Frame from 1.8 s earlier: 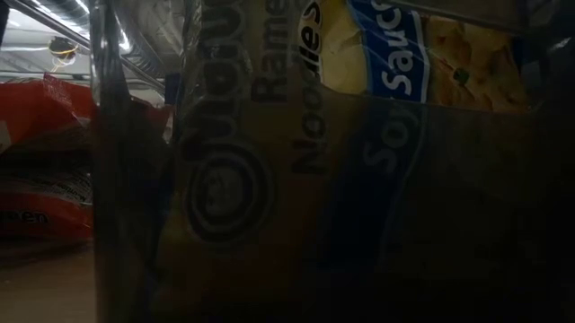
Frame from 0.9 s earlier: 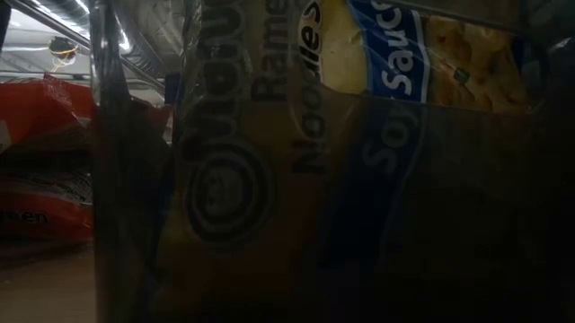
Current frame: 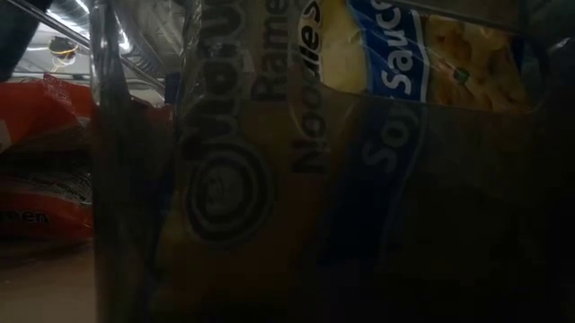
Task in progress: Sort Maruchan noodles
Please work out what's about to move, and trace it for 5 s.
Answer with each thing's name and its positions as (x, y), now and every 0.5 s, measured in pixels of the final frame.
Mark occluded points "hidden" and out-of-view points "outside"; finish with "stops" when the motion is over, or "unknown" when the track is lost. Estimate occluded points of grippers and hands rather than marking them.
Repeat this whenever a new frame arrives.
orange ramen packet: hidden hidden hidden hidden hidden hidden hidden hidden hidden (155, 20) (20, 18)

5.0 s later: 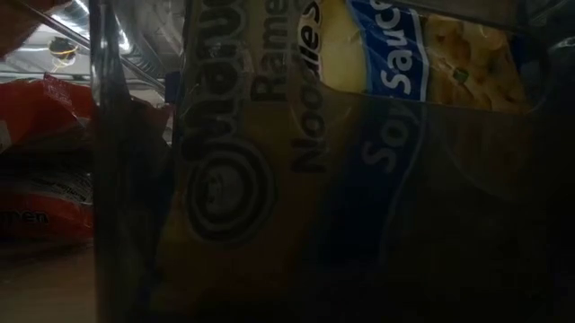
orange ramen packet: (20, 18) (32, 31) (34, 41) (35, 62) (36, 86) (38, 109) (36, 135) (36, 145) stops

